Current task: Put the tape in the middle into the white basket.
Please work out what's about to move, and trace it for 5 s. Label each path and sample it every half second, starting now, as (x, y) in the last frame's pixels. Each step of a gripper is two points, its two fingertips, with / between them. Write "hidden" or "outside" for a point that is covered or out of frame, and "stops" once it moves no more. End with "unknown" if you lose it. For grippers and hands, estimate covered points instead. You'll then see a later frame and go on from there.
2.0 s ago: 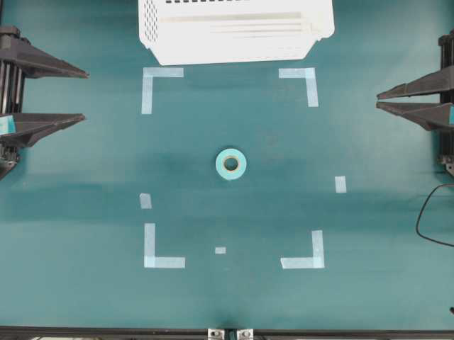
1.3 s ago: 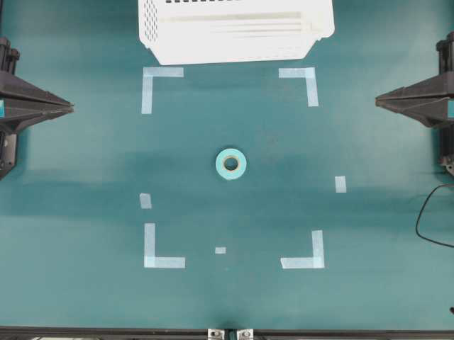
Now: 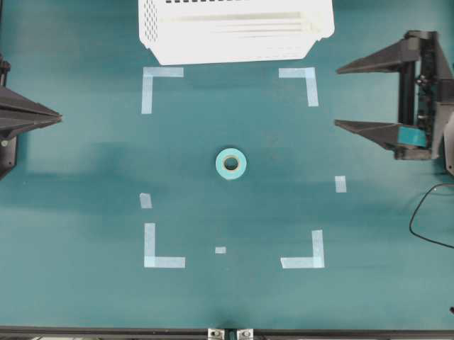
robot's left gripper: (58, 115)/(58, 115) (58, 120)/(58, 120) (60, 122)/(60, 122) (61, 123)/(61, 123) stops
robot's right gripper: (341, 129)/(341, 67) (313, 132)/(314, 73) (300, 138)/(301, 83) (280, 151)/(280, 99) (267, 160)/(268, 111) (255, 171)/(256, 123) (251, 173)/(253, 127) (243, 178)/(247, 134) (237, 179)/(241, 136) (233, 182)/(238, 140) (230, 183)/(235, 141)

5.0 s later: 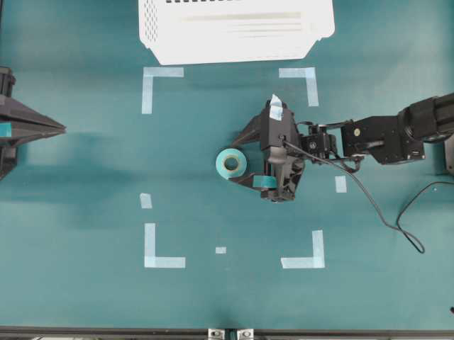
teal tape roll: (231, 164) (231, 163) (230, 163) (230, 162) (230, 161) (233, 158) (236, 155) (240, 151) (247, 139) (250, 106) (253, 74)
robot's right gripper: (230, 183)/(235, 141) (229, 183)/(234, 142) (228, 184)/(233, 143) (224, 184)/(230, 143) (224, 177)/(228, 148) (226, 177)/(230, 149) (229, 173)/(233, 143) (234, 165)/(237, 133) (242, 161)/(244, 127) (241, 139)/(246, 105) (246, 78)/(256, 48)

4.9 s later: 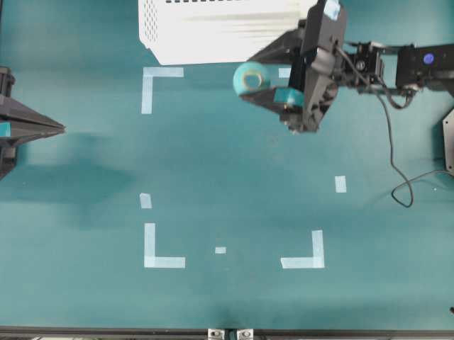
teal tape roll: (252, 80) (260, 49) (268, 18) (272, 2) (272, 10) (273, 16) (273, 18) stops
robot's right gripper: (245, 90)/(254, 59) (256, 34)/(270, 6) (266, 8)/outside (265, 2)/outside (265, 3)/outside (261, 9)/outside (261, 7)/outside (252, 54)/(269, 8) (249, 108)/(257, 58) (254, 143)/(256, 91) (263, 144)/(264, 91)

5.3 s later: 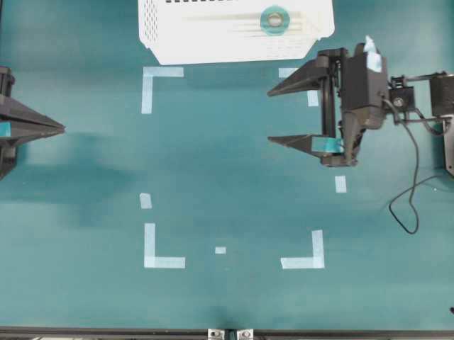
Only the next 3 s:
robot's right gripper: (274, 145)/(274, 91) (302, 143)/(300, 88) (343, 142)/(339, 85) (386, 142)/(381, 85) (398, 143)/(394, 88) (396, 147)/(393, 94) (393, 149)/(393, 99)

